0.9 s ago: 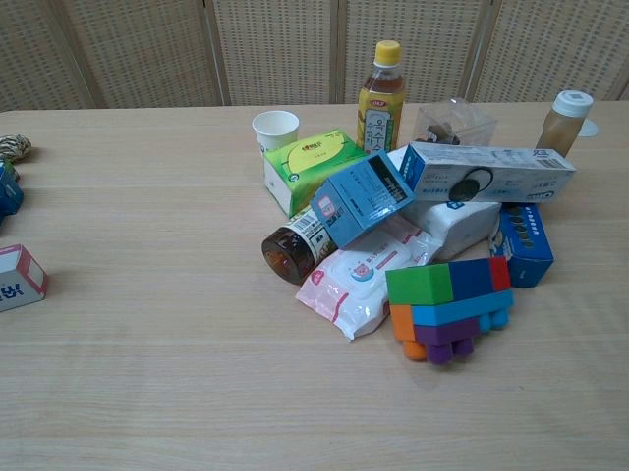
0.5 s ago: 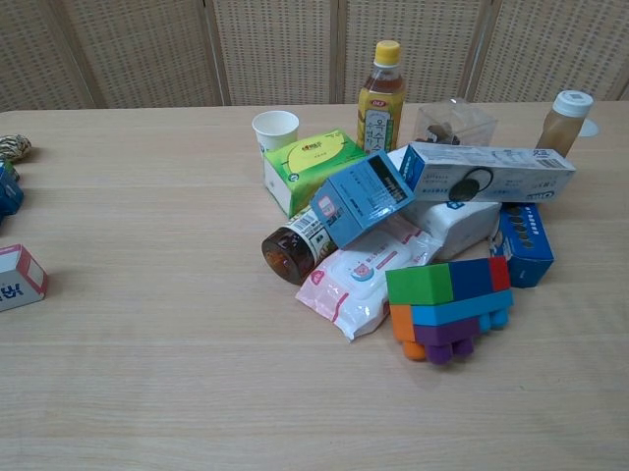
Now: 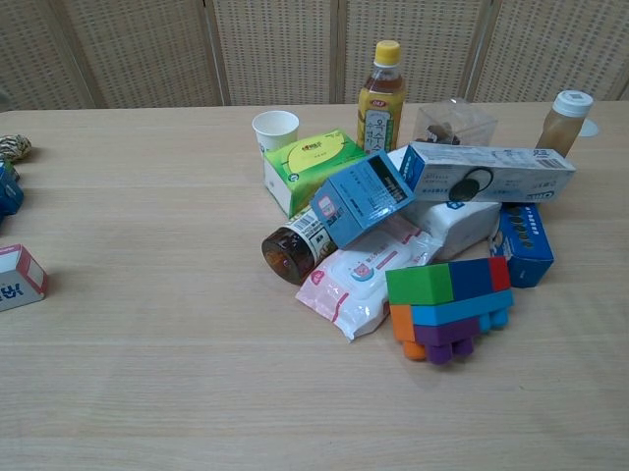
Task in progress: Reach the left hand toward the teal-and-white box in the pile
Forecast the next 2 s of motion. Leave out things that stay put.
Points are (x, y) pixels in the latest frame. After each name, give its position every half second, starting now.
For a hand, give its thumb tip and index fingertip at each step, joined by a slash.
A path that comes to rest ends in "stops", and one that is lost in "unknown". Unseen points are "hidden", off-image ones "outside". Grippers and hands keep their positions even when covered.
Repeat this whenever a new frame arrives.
left robot hand: outside (184, 240)/(222, 136) (309, 244)/(335, 140) (352, 252)/(370, 151) (371, 243)/(380, 159)

